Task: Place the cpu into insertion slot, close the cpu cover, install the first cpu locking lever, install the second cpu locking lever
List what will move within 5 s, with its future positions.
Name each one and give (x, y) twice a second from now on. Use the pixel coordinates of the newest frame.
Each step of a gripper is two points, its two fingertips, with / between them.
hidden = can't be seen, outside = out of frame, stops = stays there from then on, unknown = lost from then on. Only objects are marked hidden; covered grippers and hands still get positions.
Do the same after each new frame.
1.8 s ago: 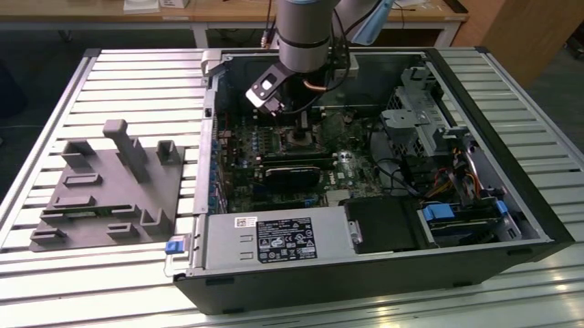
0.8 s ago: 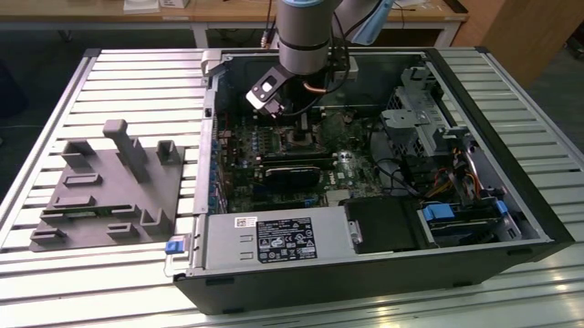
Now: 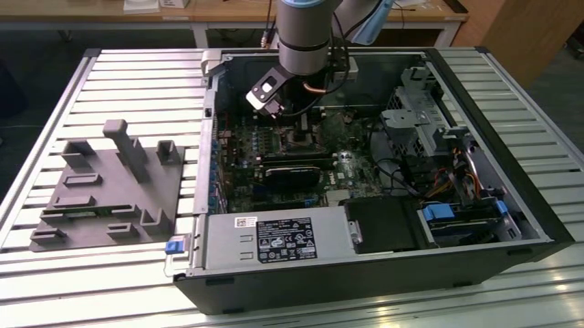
gripper: (299, 143)/(299, 143) (299, 142)/(299, 142) (299, 140)/(299, 140) (300, 136)/(300, 135) (301, 131)/(301, 130) (301, 129)/(301, 129) (301, 129)/(301, 129) (301, 129)/(301, 129) (301, 129)/(301, 129) (302, 127)/(301, 127) (302, 124)/(302, 123)

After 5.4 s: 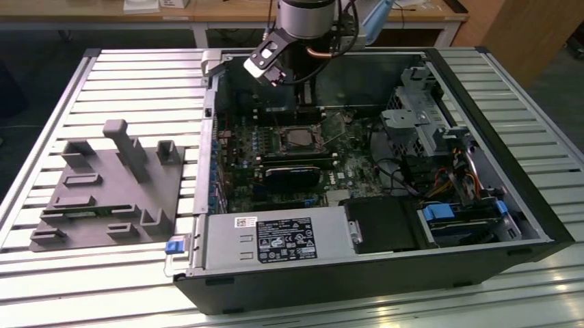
gripper: (302, 123)/(302, 122) (304, 123)/(304, 122) (312, 122)/(312, 122) (322, 122)/(322, 122) (332, 121)/(332, 121) (342, 121)/(342, 121) (351, 120)/(351, 120) (353, 120)/(353, 120) (353, 121)/(353, 121) (352, 124)/(352, 124) (351, 126)/(351, 126)

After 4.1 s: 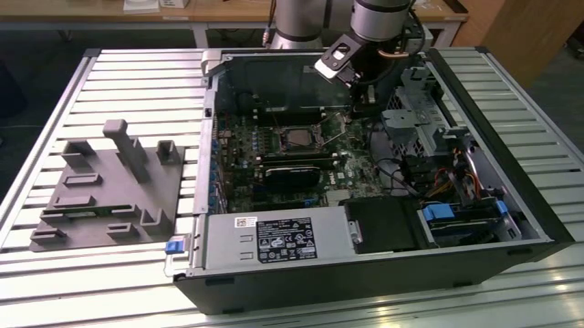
metal CPU socket cover: (332, 128) (332, 128) (332, 128) (332, 128) (332, 128) (332, 128) (330, 127) (327, 125) (322, 123) stops
gripper: (352, 122)/(352, 122) (352, 125)/(352, 124) (351, 127)/(351, 127) (350, 129)/(350, 129) (350, 130)/(350, 129) (349, 130)/(349, 129) (345, 130)/(345, 130) (338, 130)/(338, 130) (332, 130)/(332, 130) (326, 131)/(326, 130) (320, 131)/(320, 131)

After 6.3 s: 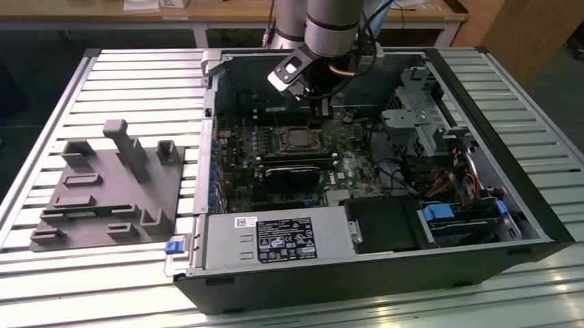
metal CPU socket cover: (312, 125) (308, 130) (303, 135) stops
gripper: (313, 132)/(313, 132) (313, 132)/(313, 132) (309, 133)/(309, 133) (306, 135)/(306, 134) stops

